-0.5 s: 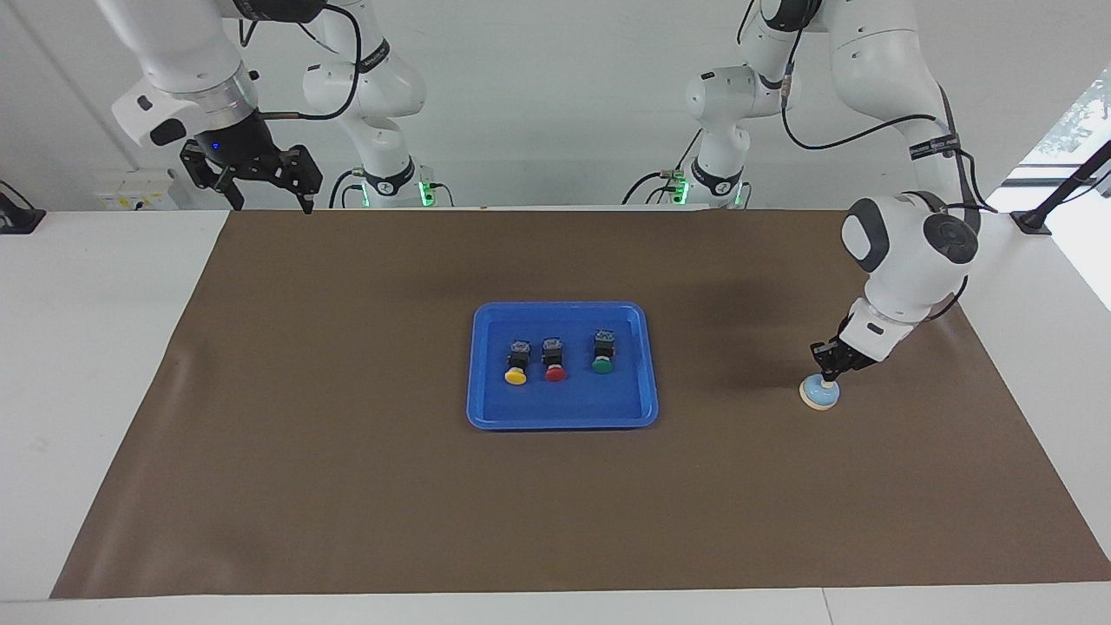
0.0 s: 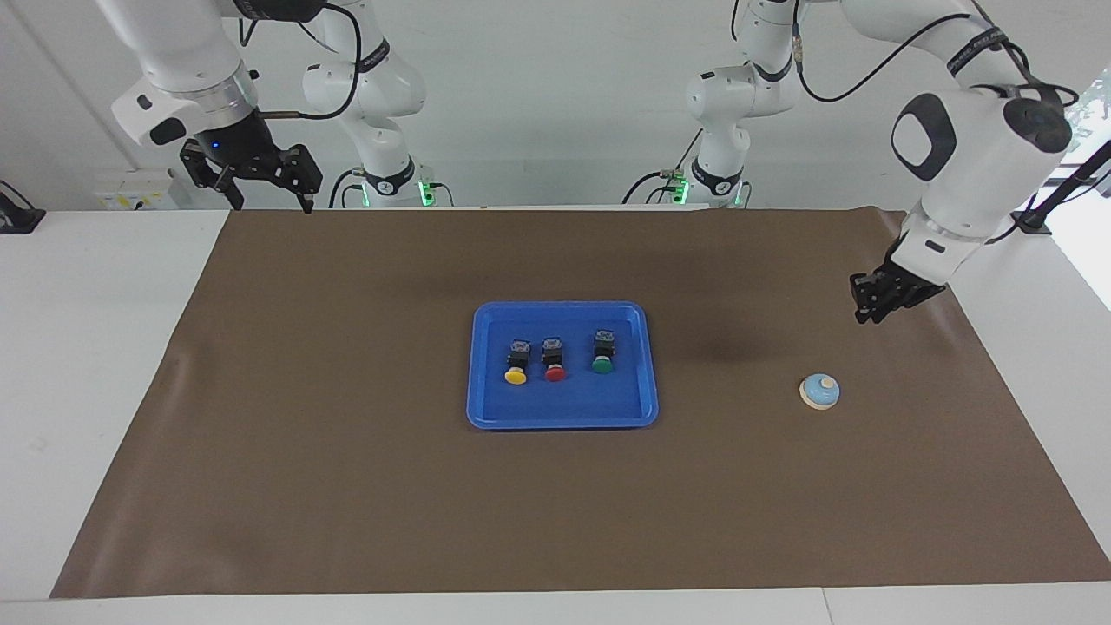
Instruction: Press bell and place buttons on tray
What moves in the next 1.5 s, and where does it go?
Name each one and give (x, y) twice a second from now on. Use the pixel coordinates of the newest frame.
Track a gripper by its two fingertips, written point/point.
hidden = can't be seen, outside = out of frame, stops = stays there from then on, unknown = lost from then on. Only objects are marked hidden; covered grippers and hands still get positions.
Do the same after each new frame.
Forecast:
robot's left gripper: (862, 318)/(874, 318) (861, 244)/(916, 243) (844, 230)/(901, 230) (832, 231)/(890, 232)

